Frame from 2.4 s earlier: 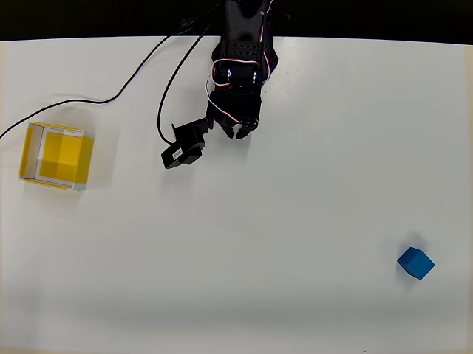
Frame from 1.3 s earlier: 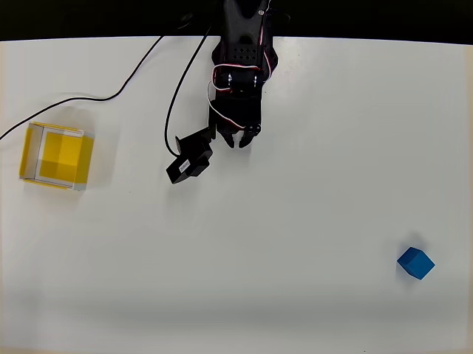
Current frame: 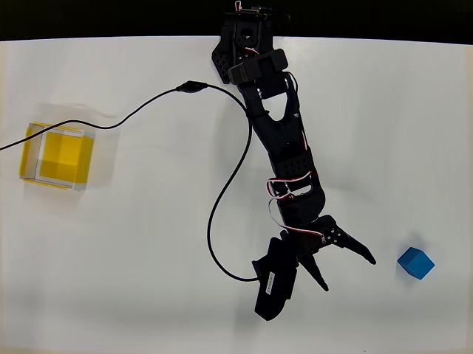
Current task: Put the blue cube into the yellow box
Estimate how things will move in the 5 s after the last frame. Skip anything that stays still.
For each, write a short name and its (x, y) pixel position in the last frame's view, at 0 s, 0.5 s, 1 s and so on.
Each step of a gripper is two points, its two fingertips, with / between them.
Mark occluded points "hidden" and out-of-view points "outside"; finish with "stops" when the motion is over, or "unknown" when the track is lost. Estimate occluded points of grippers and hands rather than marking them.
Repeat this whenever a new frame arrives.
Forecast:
blue cube: (416, 263) (416, 263) (416, 263) (416, 263) (416, 263) (415, 264) (408, 268) (399, 274) (389, 280) (355, 296) (283, 294)
gripper: (327, 288)/(371, 273) (366, 293)/(407, 272) (381, 296)/(419, 274) (409, 284)/(444, 257) (405, 283)/(437, 259) (404, 279)/(428, 261) (406, 277)/(422, 265) (407, 276)/(422, 264) (381, 290)/(397, 279) (345, 305)/(364, 296) (268, 299)/(290, 296)

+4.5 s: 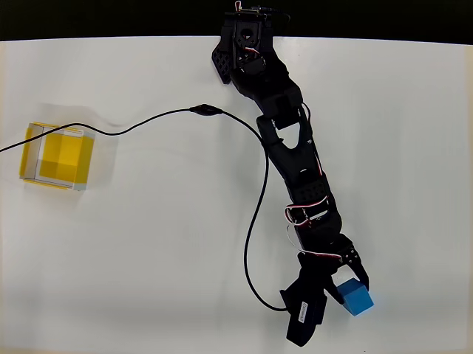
blue cube: (355, 296) (283, 294) (213, 252) (143, 210) (90, 176) (62, 153) (43, 142) (41, 147) (54, 150) (61, 150) (61, 150)
gripper: (345, 305)/(364, 296) (268, 299)/(290, 296) (185, 269)/(208, 274) (115, 210)/(134, 224) (71, 157)/(84, 175) (54, 126)/(62, 145) (36, 133)/(43, 153) (36, 138)/(43, 157) (37, 142)/(44, 162) (32, 142)/(40, 166) (54, 141)/(59, 151)

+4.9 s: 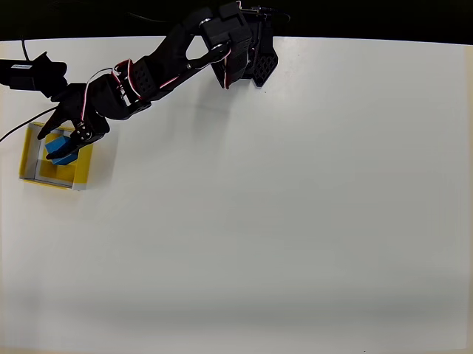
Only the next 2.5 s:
gripper: (41, 141)/(47, 154) (100, 134)/(100, 134) (163, 134)/(163, 134) (202, 127)/(202, 127) (213, 131)/(213, 131) (234, 137)/(234, 137)

